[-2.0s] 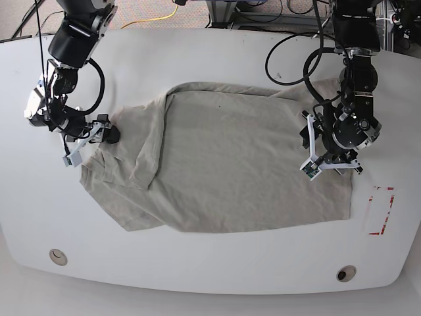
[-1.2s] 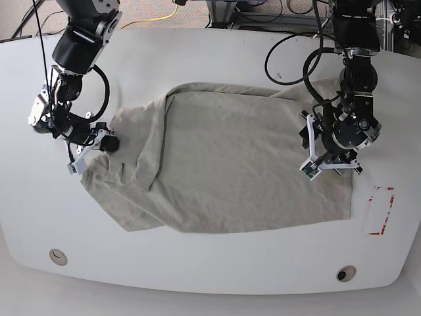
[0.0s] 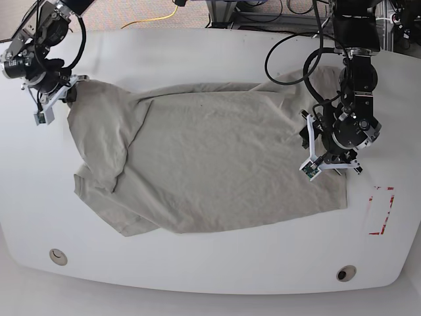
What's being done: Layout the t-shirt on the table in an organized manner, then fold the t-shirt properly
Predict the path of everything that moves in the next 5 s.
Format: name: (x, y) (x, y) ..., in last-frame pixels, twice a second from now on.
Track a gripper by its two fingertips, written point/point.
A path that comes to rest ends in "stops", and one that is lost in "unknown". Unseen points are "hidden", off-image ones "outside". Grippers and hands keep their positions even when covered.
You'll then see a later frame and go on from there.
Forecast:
grey t-shirt: (211, 151) (211, 148) (203, 142) (201, 140) (199, 139) stops
robot's left gripper: (319, 165)/(304, 150) (319, 165)/(304, 150) (318, 160)/(303, 146) (313, 154)/(298, 139) (313, 148)/(299, 134) (305, 153)/(290, 138) (336, 125)/(318, 111) (353, 94)/(336, 81) (340, 95)/(322, 81) (339, 92)/(322, 79) (338, 88)/(321, 75)
robot's right gripper: (73, 99)/(72, 100) (101, 54)/(100, 54) (90, 36)/(89, 36) (93, 28)/(77, 26) (79, 61)/(61, 59) (101, 110)/(82, 111) (112, 111)/(94, 113) (114, 110)/(96, 111) (120, 108)/(103, 109) (120, 108)/(102, 109) (120, 105)/(102, 105)

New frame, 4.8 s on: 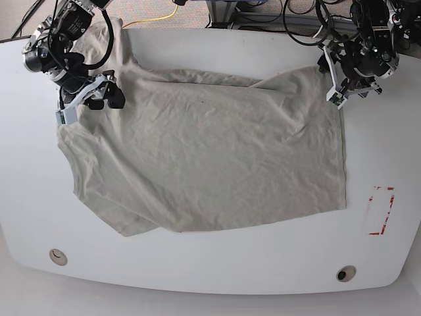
robot's left gripper: (339, 88)/(321, 75) (326, 84)/(309, 71) (327, 85)/(311, 71) (328, 85)/(312, 71) (328, 82)/(311, 69) (326, 84)/(313, 73) (320, 80)/(319, 79) (331, 100)/(330, 99) (330, 132)/(317, 122) (330, 147)/(318, 138) (336, 156)/(323, 145)

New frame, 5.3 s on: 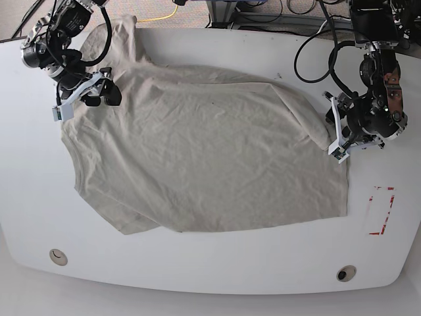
robot's left gripper: (338, 133)/(326, 122) (333, 121)/(322, 111) (336, 127)/(320, 115) (325, 126)/(310, 112) (324, 124)/(310, 111) (322, 122)/(311, 113) (318, 118)/(316, 117) (327, 126)/(327, 125) (332, 136)/(331, 136) (335, 135)/(334, 135) (336, 136)/(335, 135)
robot's right gripper: (116, 105)/(99, 105) (118, 105)/(101, 105) (119, 105)/(102, 105) (119, 105)/(102, 105) (119, 105)/(101, 105) (119, 105)/(102, 105) (119, 105)/(101, 105) (118, 105)/(101, 105) (117, 105)/(100, 105) (106, 113)/(88, 113) (83, 107)/(61, 102)

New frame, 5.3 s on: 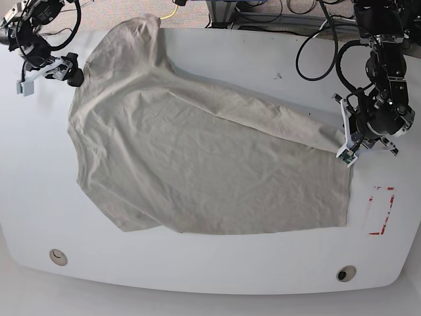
grey t-shirt: (197, 148) (198, 147) (198, 147) (198, 147) (198, 147) (198, 147) (198, 147) (199, 146) (204, 143) (210, 138) (215, 133)
robot's left gripper: (347, 137)/(347, 137) (349, 136)/(348, 136) (349, 137)/(348, 136) (349, 137)/(349, 136) (349, 137)/(349, 136) (349, 137)/(349, 136) (349, 136)/(349, 136) (350, 136)/(349, 136) (354, 113)/(353, 112) (352, 71)/(352, 71) (361, 60)/(360, 60)
robot's right gripper: (77, 86)/(56, 80) (89, 63)/(70, 55) (105, 61)/(86, 54) (123, 63)/(107, 57) (121, 61)/(109, 57) (123, 55)/(113, 51) (115, 60)/(110, 58) (104, 66)/(103, 66) (104, 53)/(104, 53) (100, 61)/(100, 61) (100, 61)/(100, 61)

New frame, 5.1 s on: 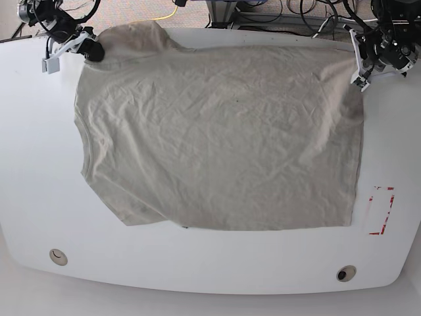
grey t-shirt: (216, 132) (216, 140) (216, 149) (216, 157) stops
robot's left gripper: (361, 59)/(360, 58) (363, 82)/(362, 82) (367, 110)/(366, 109) (364, 128)/(363, 127) (359, 132)/(359, 131) (361, 135)/(355, 132) (378, 161)/(358, 151) (390, 180)/(368, 169) (386, 176)/(364, 164) stops
robot's right gripper: (98, 60)/(98, 60) (95, 68)/(94, 68) (87, 98)/(87, 98) (87, 117)/(86, 117) (85, 127)/(85, 127) (84, 129)/(82, 128) (80, 133)/(64, 129) (95, 97)/(78, 93) (106, 90)/(90, 85) (109, 89)/(95, 82) (130, 92)/(116, 86)

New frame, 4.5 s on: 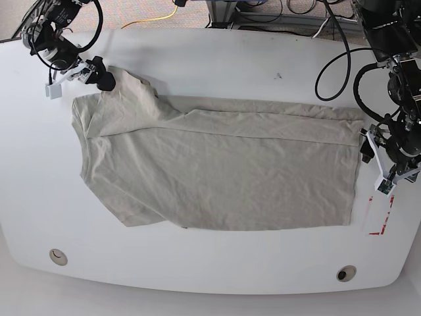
robot's left gripper: (386, 176)/(364, 164) (386, 176)/(364, 164) (386, 175)/(364, 163) (384, 172)/(363, 159) (382, 166)/(361, 153) (382, 161)/(361, 149) (381, 158)/(360, 145) (382, 163)/(361, 149) (379, 165)/(358, 151) (381, 164)/(359, 151) (373, 164)/(352, 151)
robot's right gripper: (109, 89)/(95, 82) (130, 92)/(116, 86) (126, 85)/(125, 84) (133, 110)/(133, 110) (136, 156)/(135, 156) (147, 171)/(142, 170) (135, 172)/(117, 171) (105, 147)/(80, 154) (99, 132)/(72, 138) (89, 122)/(59, 131) (93, 114)/(63, 121)

